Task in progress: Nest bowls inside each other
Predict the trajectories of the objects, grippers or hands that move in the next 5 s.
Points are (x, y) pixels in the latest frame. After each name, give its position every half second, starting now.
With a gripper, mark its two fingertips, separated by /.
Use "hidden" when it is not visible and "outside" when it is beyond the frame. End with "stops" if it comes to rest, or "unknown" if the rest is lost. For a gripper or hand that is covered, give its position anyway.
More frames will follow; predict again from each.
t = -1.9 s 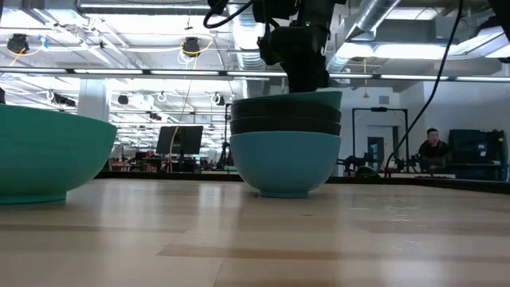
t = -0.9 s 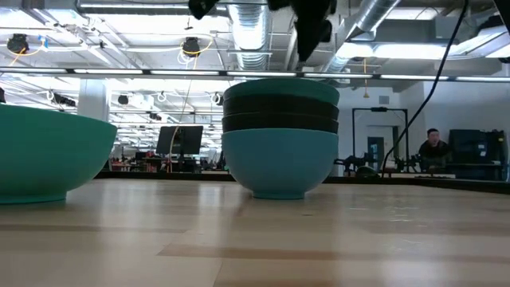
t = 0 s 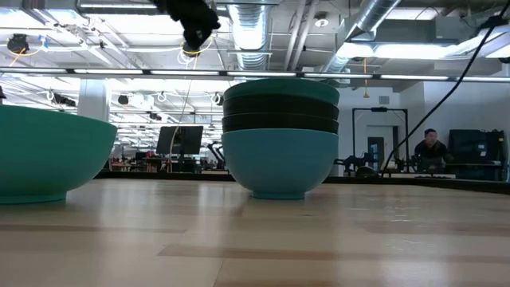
green bowl: (24, 152) (24, 152) (24, 152) (24, 152) (24, 152) (24, 152) (24, 152) (42, 148) (87, 109) (189, 0) (256, 5)
robot's left gripper: (219, 26)/(217, 21) (171, 43)/(171, 38) (117, 92)/(115, 88) (83, 106)/(79, 102) (68, 127)/(62, 124) (76, 141)/(71, 139) (79, 162)/(74, 161) (83, 172)/(83, 172) (121, 124)/(121, 124) (199, 26)/(199, 26) (266, 25)/(266, 25)
robot's right gripper: outside outside/(262, 2) outside outside outside outside outside outside outside outside outside

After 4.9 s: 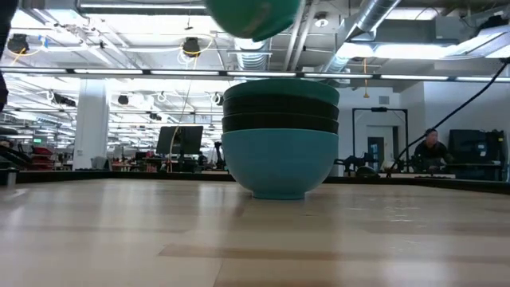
black bowl: (280, 147) (280, 147) (280, 147) (279, 147) (281, 144) (284, 142) (278, 141) (273, 139) stops
black bowl: (280, 130) (280, 130) (280, 130) (279, 129) (282, 125) (284, 123) (278, 122) (273, 118) stops
teal bowl: (281, 115) (281, 115) (281, 115) (280, 115) (282, 111) (284, 110) (278, 109) (273, 105) stops
green bowl: (252, 0) (271, 26) (283, 42) (279, 71) (281, 81) (284, 87) (278, 95) (273, 95) stops
robot's left gripper: (259, 26)/(259, 26) (273, 55)/(273, 55) (281, 74)/(281, 74) (274, 105)/(274, 105) (282, 124)/(283, 122) (284, 122)/(286, 116) (278, 105)/(279, 99) (270, 108)/(270, 102) (274, 76)/(274, 69) (266, 76)/(266, 69) (276, 77)/(277, 71)
robot's right gripper: outside outside outside stops

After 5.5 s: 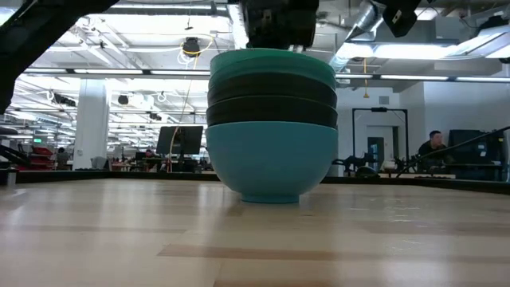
robot's left gripper: (277, 93)/(277, 88) (281, 92)/(281, 86) (331, 40)/(331, 31) outside outside outside outside outside outside outside outside
robot's right gripper: outside outside/(372, 0) outside outside outside outside outside outside outside outside outside

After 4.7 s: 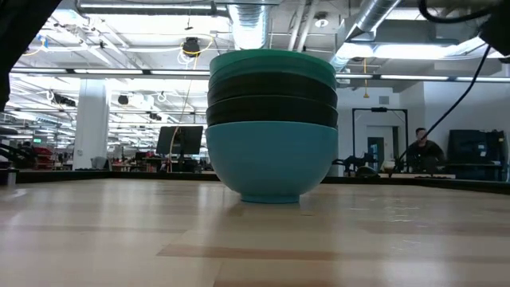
off-white bowl: hidden hidden hidden hidden (508, 143) (464, 70) (407, 42) (349, 31) (292, 19) (282, 48) (274, 57)
robot's right gripper: outside outside outside outside outside (475, 96)/(475, 97) (368, 25)/(368, 26) (338, 46)/(338, 46) (308, 46)/(309, 47) (304, 72)/(304, 72) (294, 80)/(297, 83)

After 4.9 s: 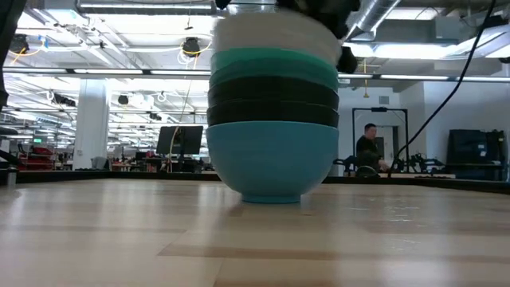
off-white bowl: (276, 61) (269, 48) (271, 49) (272, 52) (281, 60) (279, 67) (278, 74) (277, 81) stops
robot's left gripper: outside outside outside outside outside outside (249, 3)/outside outside outside outside outside
robot's right gripper: (298, 84)/(299, 86) (290, 78)/(294, 83) (289, 80)/(292, 85) (285, 78)/(288, 83) (291, 85)/(296, 95) (287, 74)/(300, 95) (284, 41)/(293, 61) (344, 32)/(345, 47) outside outside outside

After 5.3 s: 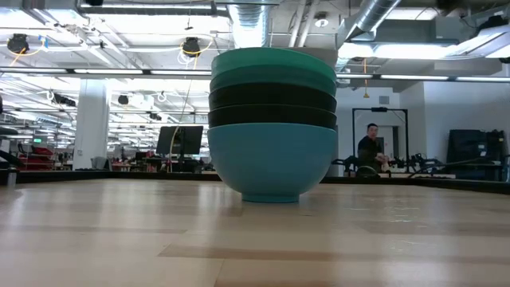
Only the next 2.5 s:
robot's left gripper: outside outside (97, 5)/outside (105, 22)/(93, 16) (112, 35)/(102, 29) (140, 82)/(137, 75)
robot's right gripper: outside outside outside/(432, 13) (432, 25)/(417, 36) (419, 39)/(407, 49) (407, 51)/(399, 61)

